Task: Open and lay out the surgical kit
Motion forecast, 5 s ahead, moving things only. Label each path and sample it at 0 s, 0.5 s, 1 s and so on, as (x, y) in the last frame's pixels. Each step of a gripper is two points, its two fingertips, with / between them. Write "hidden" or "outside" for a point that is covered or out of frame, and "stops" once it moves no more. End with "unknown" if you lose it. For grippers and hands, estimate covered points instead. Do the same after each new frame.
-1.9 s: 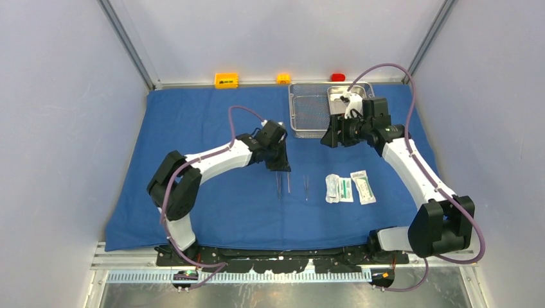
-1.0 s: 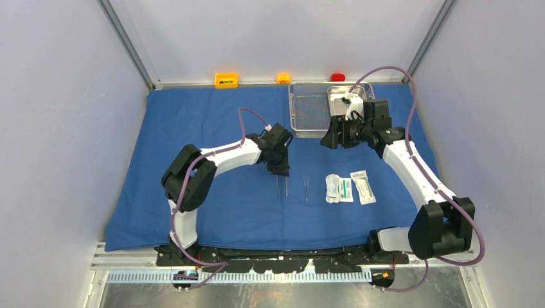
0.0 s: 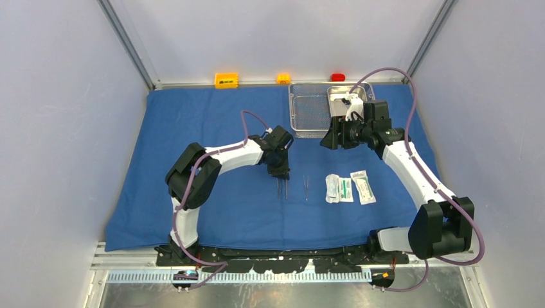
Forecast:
robot's left gripper: (286, 178)/(288, 177) (285, 178)/(290, 177) (285, 177)/(292, 176) (286, 162)/(297, 160) (278, 132)/(297, 134) (273, 117)/(290, 127) (278, 124)/(295, 132) (278, 123)/(295, 129) (276, 120)/(293, 125) (275, 116)/(291, 120) (277, 114)/(293, 117)
robot's right gripper: (322, 143)/(334, 141) (322, 143)/(334, 141) (322, 143)/(334, 141) (337, 125)/(352, 125) (351, 112)/(365, 113) (350, 111)/(363, 111) (354, 112)/(365, 114) (355, 111)/(358, 112) (352, 110)/(354, 110) (353, 103)/(354, 104) (352, 102)/(352, 102)

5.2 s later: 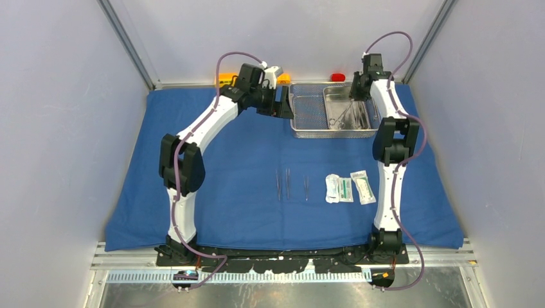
long ring-handled forceps: (343, 112) (343, 112) (343, 112) (342, 112) (342, 111) (342, 107) (342, 100) (340, 104) (339, 108) (338, 103) (341, 95)
robot's left gripper: (278, 114)/(293, 116) (279, 116)/(295, 118) (280, 115)/(295, 116) (280, 116)/(295, 117) (281, 115)/(295, 116) (290, 108)/(303, 107) (295, 105)/(307, 103) stops
robot's right gripper: (350, 99)/(354, 100) (348, 102)/(354, 103) (347, 102)/(351, 103) (346, 101)/(347, 101) (346, 96)/(347, 96) (346, 90)/(348, 91) (348, 82)/(349, 83) (345, 86)/(346, 86) (345, 88)/(346, 88) (345, 86)/(345, 86) (349, 76)/(349, 76)

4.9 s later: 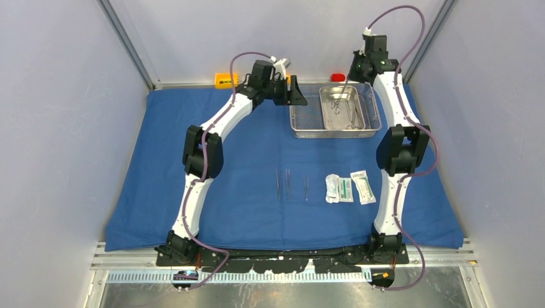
long ring-handled forceps: (341, 95) (338, 96) (331, 101) (322, 107) (317, 107) (315, 107) (312, 107) (291, 114) (258, 158) (248, 176) (248, 181)
robot's left gripper: (297, 103)/(307, 103) (300, 93)/(310, 94) (318, 91)/(328, 98) (319, 92)/(329, 101) (317, 99)/(325, 106) (319, 103)/(322, 106) (320, 105)/(320, 106) (299, 105)/(300, 106) (262, 154)/(263, 154) (247, 175)/(249, 175) (250, 177)/(252, 177)
robot's right gripper: (348, 78)/(348, 78) (346, 79)/(347, 79) (341, 83)/(341, 84) (332, 92)/(332, 92) (328, 92)/(328, 92) (327, 92)/(327, 92) (327, 93)/(327, 93) (325, 85)/(332, 90) (333, 97)/(341, 101) (348, 112)/(357, 114) (348, 116)/(357, 119)

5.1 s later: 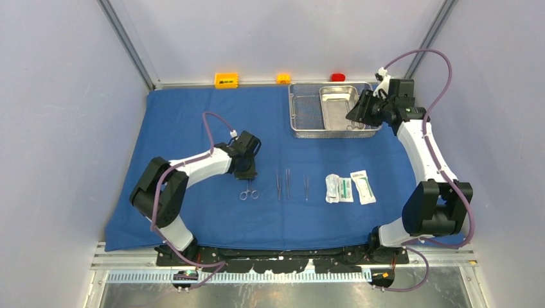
robot's left gripper: (251, 178)/(252, 178) (252, 179)/(253, 178) (252, 178)/(253, 178) (251, 178)/(254, 178) (250, 178)/(256, 177) (242, 172)/(259, 171) (240, 138)/(264, 138) (235, 111)/(258, 112) (244, 102)/(266, 106) (249, 106)/(270, 109) (251, 107)/(271, 109)
robot's right gripper: (348, 117)/(357, 119) (348, 117)/(356, 119) (349, 116)/(357, 119) (349, 117)/(357, 120) (348, 118)/(357, 120) (352, 114)/(363, 117) (350, 108)/(363, 109) (341, 108)/(353, 106) (342, 116)/(355, 114) (344, 118)/(357, 117) (343, 118)/(357, 120)

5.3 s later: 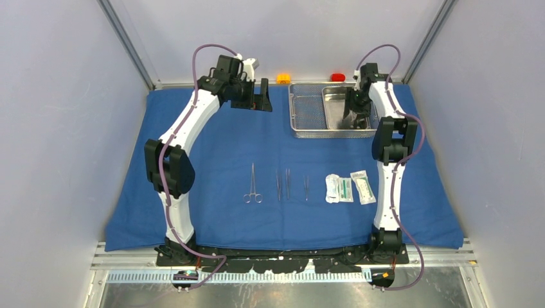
small steel scissors: (354, 117) (353, 116) (351, 115) (350, 115) (350, 115) (350, 115) (349, 114) (343, 113) (342, 110) stops
robot's right gripper: (343, 118)/(355, 120) (345, 115)/(353, 116) (344, 113)/(349, 114) (347, 111)/(348, 111) (347, 107)/(352, 107) (349, 106)/(355, 107) (347, 106)/(352, 107) (340, 104)/(344, 105) (338, 101)/(343, 102) (343, 100)/(346, 101) (343, 100)/(343, 100)

